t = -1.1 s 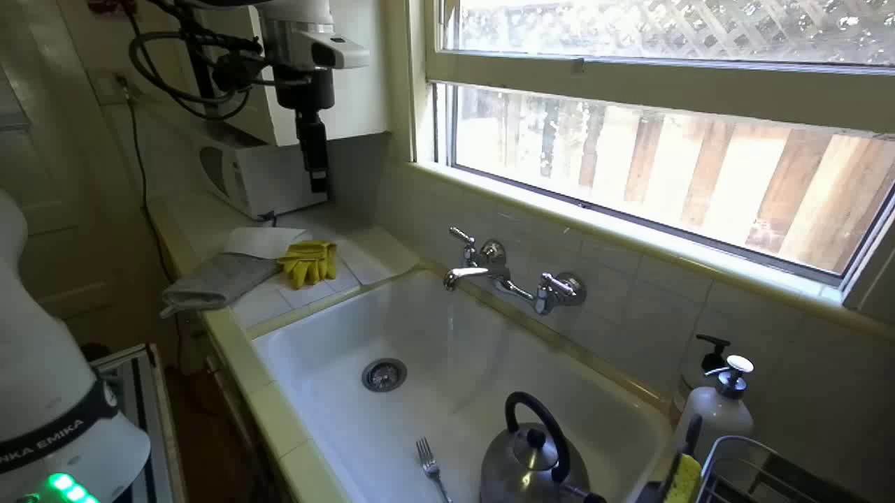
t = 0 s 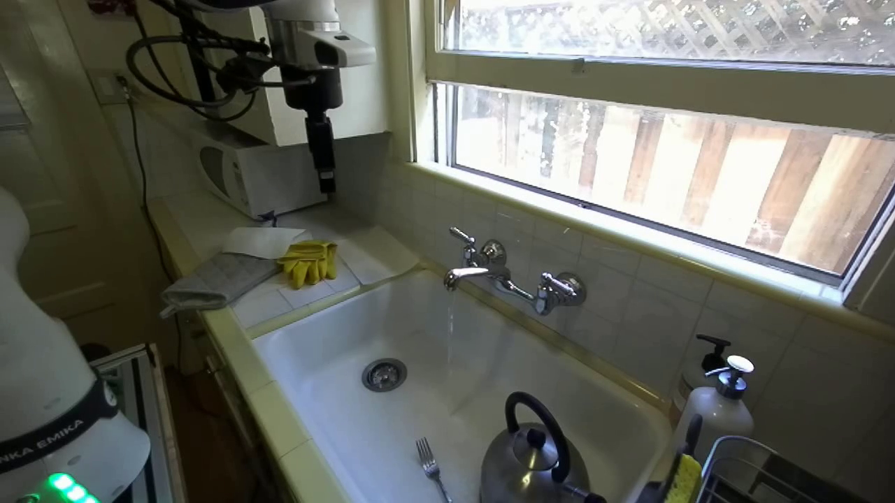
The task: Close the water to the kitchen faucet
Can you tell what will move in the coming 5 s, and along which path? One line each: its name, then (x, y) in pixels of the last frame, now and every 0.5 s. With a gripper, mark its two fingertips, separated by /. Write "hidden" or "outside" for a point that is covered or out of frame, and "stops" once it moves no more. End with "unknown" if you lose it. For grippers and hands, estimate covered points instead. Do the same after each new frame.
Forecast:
gripper: (330, 193)/(325, 173) (405, 233)/(412, 208) (454, 261)/(474, 237) (496, 269)/(516, 246) (514, 278)/(535, 255) (523, 284)/(550, 262) (541, 296)/(568, 275) (549, 299)/(576, 278) (555, 301)/(577, 283) (564, 301)/(571, 295) (564, 301)/(571, 295)

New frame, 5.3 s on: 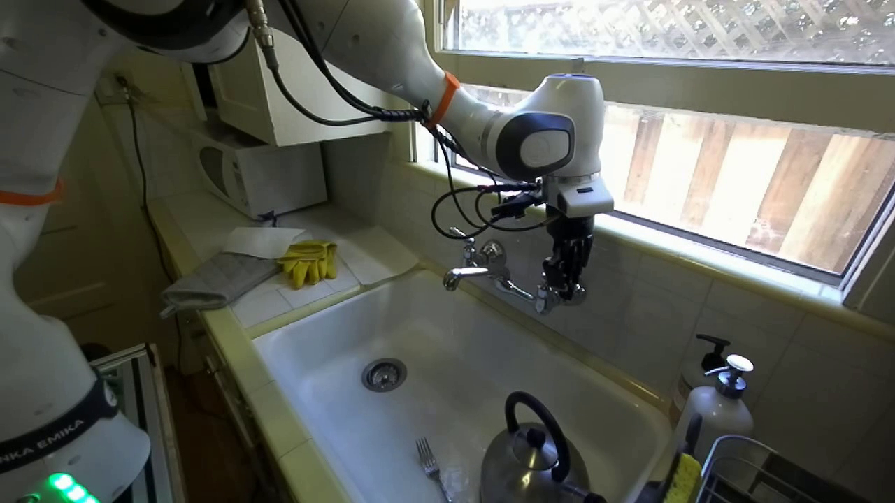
gripper: (566, 300)/(572, 294) (568, 299)/(572, 293) (568, 299)/(572, 293) (568, 299)/(572, 293) (571, 302)/(573, 285) (577, 303)/(573, 276) (579, 301)/(572, 274) (584, 284)/(569, 257) (558, 258)/(537, 233) (521, 243)/(497, 220) (498, 240)/(470, 219)

